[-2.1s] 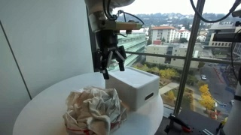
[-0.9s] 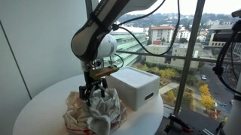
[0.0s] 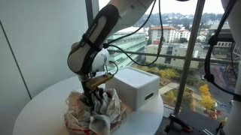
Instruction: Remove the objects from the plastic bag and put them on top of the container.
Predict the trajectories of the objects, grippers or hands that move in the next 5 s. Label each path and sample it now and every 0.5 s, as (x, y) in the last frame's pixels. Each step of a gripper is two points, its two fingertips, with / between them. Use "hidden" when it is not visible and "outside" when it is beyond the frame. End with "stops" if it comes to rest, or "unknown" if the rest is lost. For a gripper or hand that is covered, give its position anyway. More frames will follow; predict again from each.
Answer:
off-white cloth: (99, 110) (96, 103) (94, 82) (116, 62) (127, 61) (128, 68) stops
gripper: (99, 107)/(95, 110) (96, 95)/(92, 97) (99, 69)/(94, 70) (121, 49)/(117, 48) (141, 46)/(138, 45) (129, 64)/(126, 62) (131, 57)/(123, 52) (116, 55)/(104, 52) (92, 73)/(77, 72) (99, 89)/(86, 90) (103, 96)/(89, 99)

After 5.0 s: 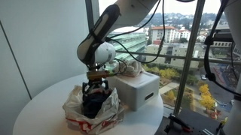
dark blue cloth: (95, 105) (95, 105) (95, 106) (98, 101) (104, 88) (112, 63) (131, 47) (131, 66) (131, 69) stops
white and red plastic bag: (93, 109) (93, 109) (93, 109) (97, 107) stops
gripper: (103, 96)/(89, 99) (106, 104)/(93, 109) (100, 108)/(94, 111) (98, 106)/(97, 106) (100, 82)/(98, 82) (107, 52)/(105, 52) (129, 30)/(128, 30) (128, 56)/(127, 56) (127, 66)/(122, 64) (130, 41)/(117, 40) (110, 58)/(95, 59)

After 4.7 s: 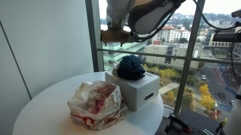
pink cloth: (98, 107) (98, 107) (98, 107) (98, 107) (98, 107) (98, 106) (96, 102) (95, 98) (101, 89) (115, 72) (130, 54)
gripper: (121, 45)/(107, 44) (106, 70)/(91, 72) (101, 91)/(87, 95) (107, 91)/(95, 95) (108, 96)/(95, 101) (108, 101)/(97, 106) (104, 105)/(100, 107) (101, 100)/(99, 100) (95, 76)/(93, 76) (108, 51)/(105, 50) (136, 37)/(134, 36)

